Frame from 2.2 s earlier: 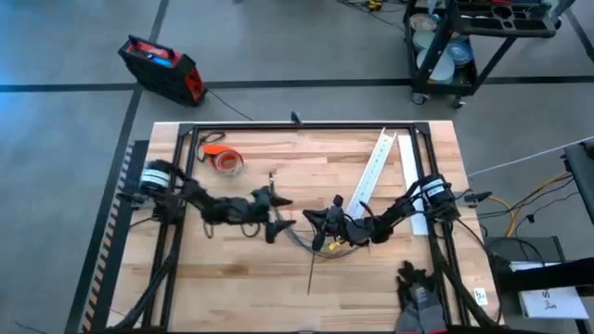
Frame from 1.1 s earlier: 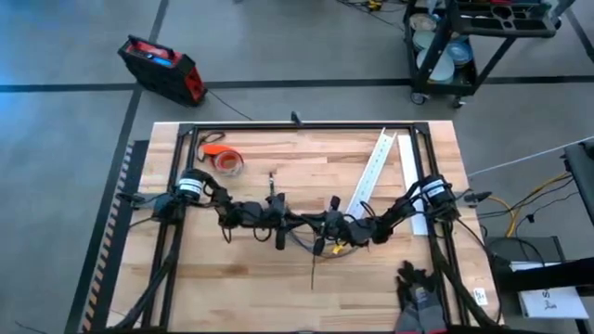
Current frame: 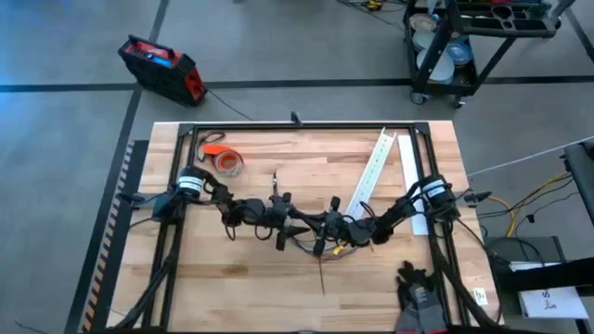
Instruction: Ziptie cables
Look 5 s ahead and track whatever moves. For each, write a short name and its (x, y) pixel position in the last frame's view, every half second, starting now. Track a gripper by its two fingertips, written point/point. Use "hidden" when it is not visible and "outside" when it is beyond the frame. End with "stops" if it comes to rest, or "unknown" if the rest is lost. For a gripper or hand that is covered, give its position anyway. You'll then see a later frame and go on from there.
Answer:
black zip tie: (320, 267) (320, 267) (326, 272) (320, 273) (316, 273) (314, 274) (314, 275) (314, 275) (314, 275) (310, 274) (306, 274)
left gripper: (309, 218)/(311, 229) (312, 223)/(312, 225) (316, 233)/(316, 235) (322, 236)/(321, 238) (325, 239)/(323, 241) (325, 242)/(323, 243) (325, 242)/(323, 244) (324, 243)/(322, 245) (324, 244)/(322, 245) (326, 246)/(324, 247) (328, 248)/(326, 250)
right gripper: (300, 215)/(301, 217) (300, 215)/(301, 217) (305, 218)/(310, 233) (313, 224)/(319, 234) (318, 230)/(323, 237) (318, 233)/(325, 240) (318, 234)/(326, 241) (318, 233)/(326, 241) (317, 233)/(326, 241) (325, 233)/(333, 241) (332, 234)/(340, 240)

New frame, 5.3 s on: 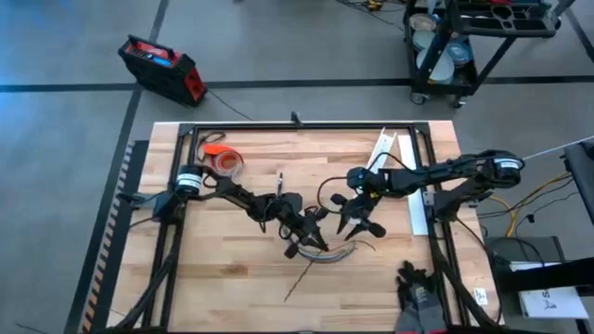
black zip tie: (303, 274) (298, 271) stops
left gripper: (329, 250)/(328, 251) (328, 257)/(326, 259) (327, 264)/(325, 265) (327, 264)/(325, 265) (327, 264)/(325, 265) (327, 264)/(325, 265) (328, 263)/(326, 264) stops
right gripper: (337, 234)/(344, 240) (331, 245)/(338, 252) (324, 252)/(331, 259) (322, 253)/(329, 261) (321, 254)/(327, 261) (321, 254)/(327, 262) (323, 254)/(329, 262) (325, 250)/(329, 259) stops

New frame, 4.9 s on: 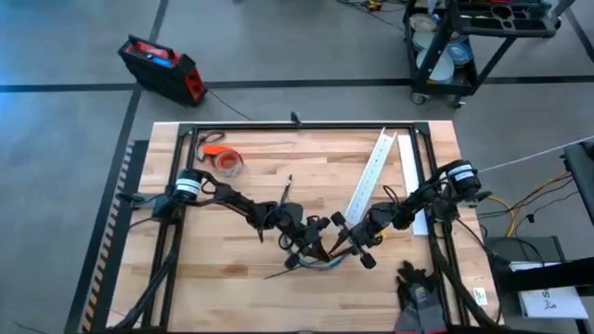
left gripper: (330, 261)/(329, 263) (330, 261)/(329, 263) (330, 261)/(329, 263) (330, 261)/(329, 263) (330, 261)/(329, 263) (331, 260)/(329, 262) (332, 251)/(327, 259) (329, 245)/(325, 254) (327, 249)/(325, 252) (326, 253)/(324, 255) (325, 255)/(323, 257)

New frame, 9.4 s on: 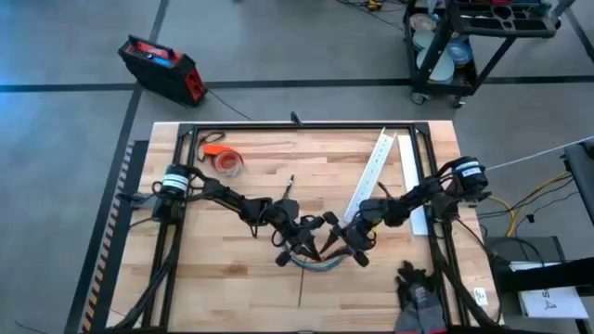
right gripper: (319, 253)/(325, 260) (325, 249)/(330, 257) (328, 241)/(335, 250) (324, 243)/(330, 249) (322, 242)/(328, 248) (324, 243)/(331, 250) (327, 247)/(332, 253) (327, 241)/(332, 252) (326, 244)/(331, 252) (326, 247)/(330, 252) (326, 249)/(329, 251)

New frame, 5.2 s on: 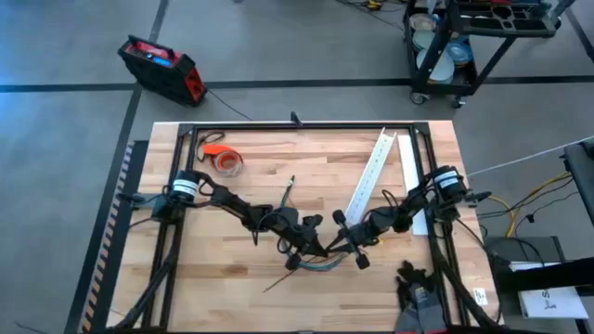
left gripper: (329, 255)/(327, 257) (328, 253)/(326, 259) (308, 252)/(305, 262) (287, 265)/(281, 274) (277, 273)/(269, 283) (277, 276)/(271, 285) (278, 279)/(275, 287) (284, 284)/(278, 290) (285, 281)/(281, 285) (288, 278)/(285, 282) (291, 276)/(288, 279)
right gripper: (326, 249)/(329, 251) (326, 249)/(328, 251) (326, 245)/(328, 247) (320, 245)/(322, 248) (317, 243)/(319, 246) (314, 241)/(316, 243) (311, 239)/(313, 241) stops

